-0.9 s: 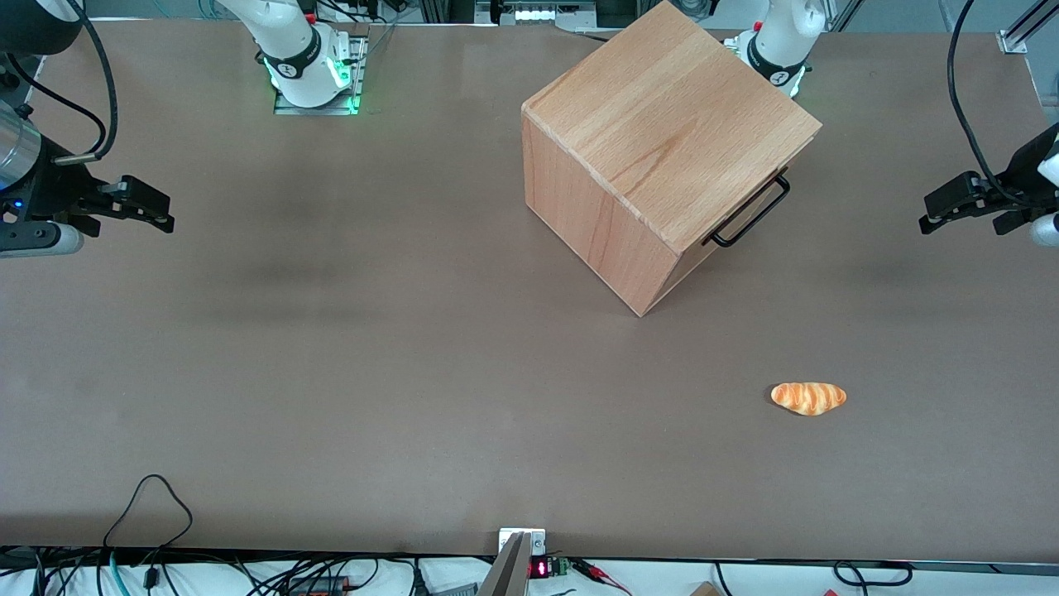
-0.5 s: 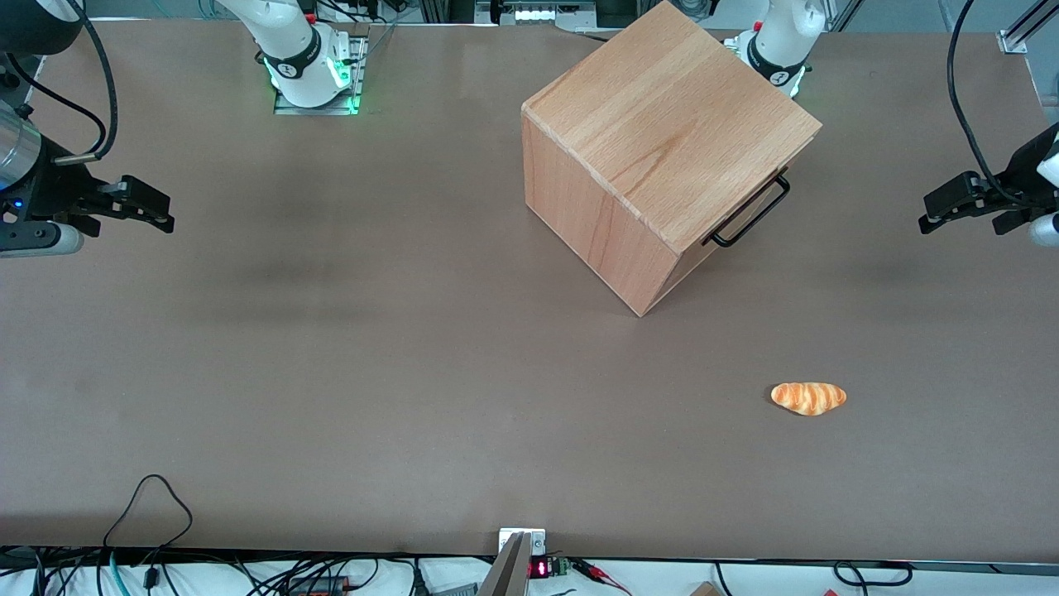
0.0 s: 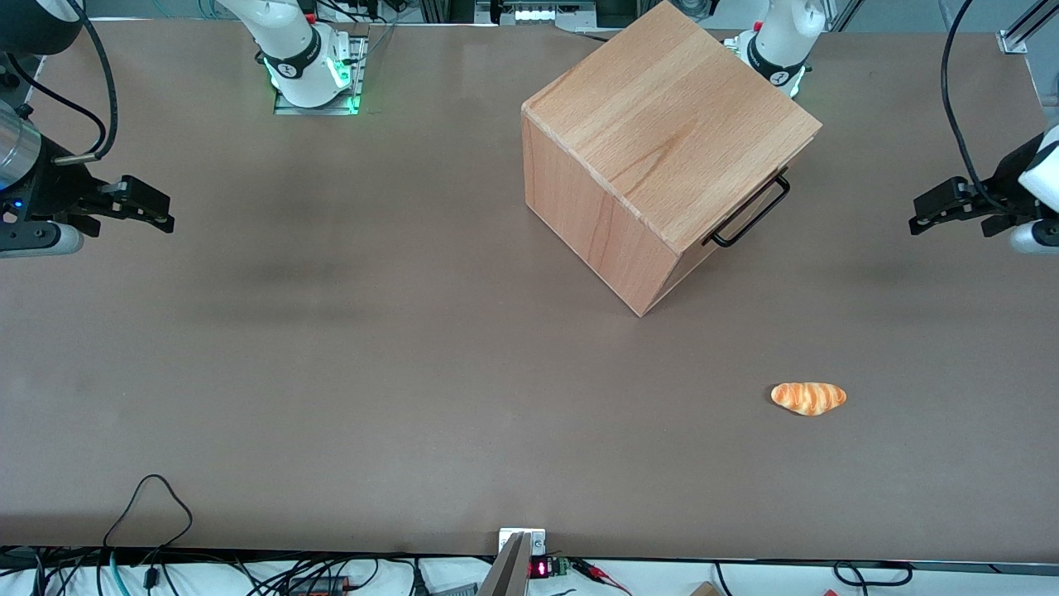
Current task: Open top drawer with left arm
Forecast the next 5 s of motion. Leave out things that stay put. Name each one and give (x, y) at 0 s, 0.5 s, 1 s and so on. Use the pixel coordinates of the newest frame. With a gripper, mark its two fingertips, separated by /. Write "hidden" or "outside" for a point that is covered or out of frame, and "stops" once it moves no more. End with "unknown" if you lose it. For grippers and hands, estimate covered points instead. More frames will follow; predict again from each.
wooden top drawer: (682, 167) (682, 167) (682, 167) (682, 167) (682, 167) (682, 167) (682, 167) (708, 190) (751, 226) (788, 257) (788, 258)
right gripper: (912, 228)/(915, 204) (864, 223)/(868, 200) (817, 219)/(821, 197) (769, 214)/(774, 194) (759, 210)/(766, 193) (750, 209)/(758, 192) (745, 219)/(753, 202) (764, 242)/(771, 227) (808, 278)/(815, 263) (849, 307)/(856, 290) (873, 290)/(879, 272)

